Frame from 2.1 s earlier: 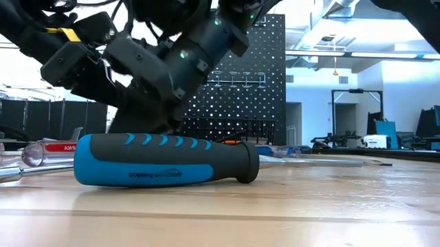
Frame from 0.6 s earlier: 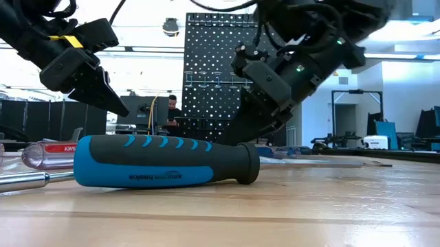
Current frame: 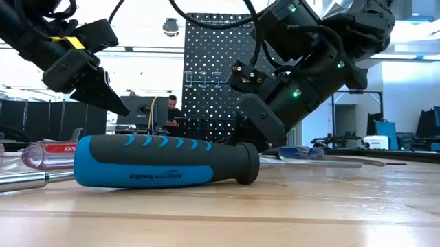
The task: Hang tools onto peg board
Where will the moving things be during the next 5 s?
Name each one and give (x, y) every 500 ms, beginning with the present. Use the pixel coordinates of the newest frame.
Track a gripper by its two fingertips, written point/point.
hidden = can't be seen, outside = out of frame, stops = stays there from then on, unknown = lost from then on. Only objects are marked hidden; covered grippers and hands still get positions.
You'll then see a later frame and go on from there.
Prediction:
small black screwdriver: hidden hidden hidden (232, 99) (234, 110) hidden hidden hidden hidden hidden hidden
robot's right gripper: (222, 174)/(228, 170) (232, 182)/(233, 180) (257, 153)/(257, 152) (260, 97)/(260, 97) (252, 109)/(253, 108) (253, 108)/(255, 101) (247, 84)/(249, 81) (272, 71)/(270, 75) (281, 79)/(281, 81) (296, 94)/(298, 94) (294, 117)/(298, 116)

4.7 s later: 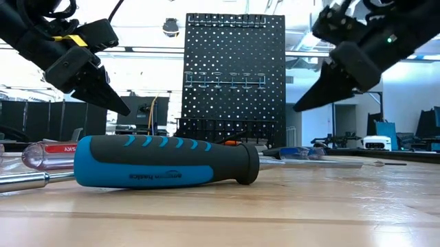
clear blue-handled screwdriver: (319, 156) (319, 156) (319, 156) (320, 156) (315, 144) (260, 82) (217, 24) (206, 7) (192, 6) (193, 11) (196, 14)
robot's right gripper: (295, 110)/(297, 108) (304, 113)/(309, 113) (318, 127)/(321, 128) (326, 149)/(328, 152) (356, 182)/(357, 179) (324, 154)/(324, 154) (215, 35)/(215, 36) outside (185, 7)/(186, 7) (190, 18)/(191, 19) (194, 24)/(195, 24)

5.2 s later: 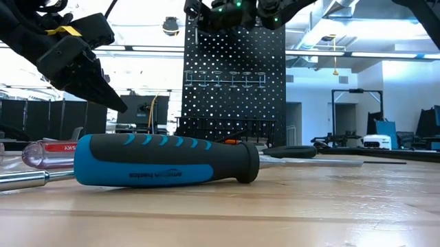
robot's right gripper: (194, 26)/(196, 27) (191, 37)/(197, 40) (187, 48)/(199, 52) (185, 21)/(193, 18) (211, 26)/(217, 24) (208, 33)/(211, 32) (208, 35)/(209, 35) (205, 29)/(206, 29) (190, 44)/(191, 44) (185, 64)/(187, 64) (182, 65)/(189, 66)

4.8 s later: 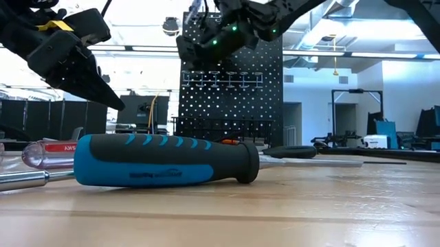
clear blue-handled screwdriver: (194, 9) (193, 11) (192, 7) (192, 10) (193, 17) stops
robot's left gripper: (124, 107)/(123, 107) (123, 110)/(123, 110) (123, 110)/(123, 110) (124, 110)/(123, 110) (124, 109)/(124, 109) (124, 109)/(123, 110) (123, 109)/(122, 109) (127, 103)/(127, 103) (128, 108)/(126, 110) outside outside
robot's right gripper: (184, 69)/(189, 70) (175, 59)/(185, 59) (175, 39)/(182, 36) (190, 20)/(190, 20) (193, 33)/(193, 33) (192, 30)/(193, 30) (256, 86)/(255, 86) (235, 102)/(235, 103) (218, 79)/(220, 89) (225, 80)/(225, 91) (224, 78)/(223, 89)

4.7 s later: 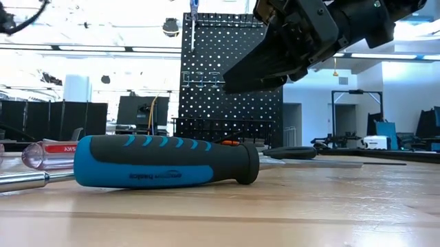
clear red-handled screwdriver: (7, 152) (15, 142) (23, 132) (51, 97) (83, 85) (94, 88) hidden hidden hidden hidden hidden
robot's left gripper: outside outside outside outside (27, 82)/(22, 78) (41, 80)/(36, 76) (60, 73)/(51, 72) (137, 43)/(136, 39) outside outside outside
robot's right gripper: (226, 80)/(225, 91) (221, 75)/(221, 85) (223, 74)/(221, 83) (193, 26)/(193, 35) (142, 100)/(152, 94) (146, 106)/(147, 105) (191, 101)/(191, 101) (213, 14)/(213, 15) outside outside outside

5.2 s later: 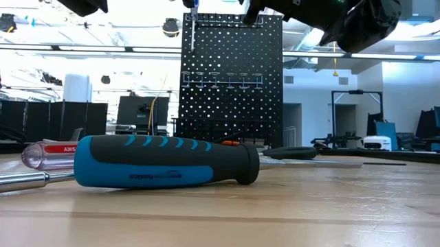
clear red-handled screwdriver: hidden hidden (207, 14) (224, 17) (237, 18) (250, 14) (236, 12) (223, 11) (211, 9) (206, 12) (207, 16)
robot's left gripper: outside outside (206, 5)/(206, 5) (231, 30)/(231, 30) (235, 36)/(236, 36) (243, 34)/(246, 34) (245, 37)/(245, 36) (229, 33)/(229, 33) (212, 3)/(212, 3) (202, 19)/(202, 19) (206, 34)/(206, 34)

